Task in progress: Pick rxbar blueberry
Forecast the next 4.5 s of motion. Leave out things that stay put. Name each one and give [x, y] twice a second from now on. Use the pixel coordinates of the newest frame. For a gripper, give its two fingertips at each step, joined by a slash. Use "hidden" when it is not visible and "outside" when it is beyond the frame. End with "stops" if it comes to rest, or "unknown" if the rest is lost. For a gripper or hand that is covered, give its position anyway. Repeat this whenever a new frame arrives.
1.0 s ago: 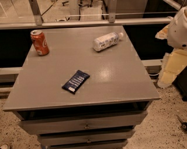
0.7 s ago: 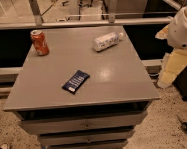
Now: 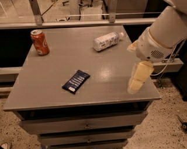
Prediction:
dark blue RXBAR snack bar: [76, 82] [76, 82] [76, 82] [76, 82] [75, 82] [75, 82] [76, 78] [76, 73] [78, 68] [79, 64]
robot gripper: [131, 92]/[128, 49] [105, 97]/[104, 57] [82, 98]/[84, 58] [77, 97]/[80, 64] [72, 95]/[76, 69] [69, 92]/[73, 71] [70, 87]/[74, 69] [70, 81]/[74, 63] [72, 75]/[76, 58] [74, 71]/[77, 55]

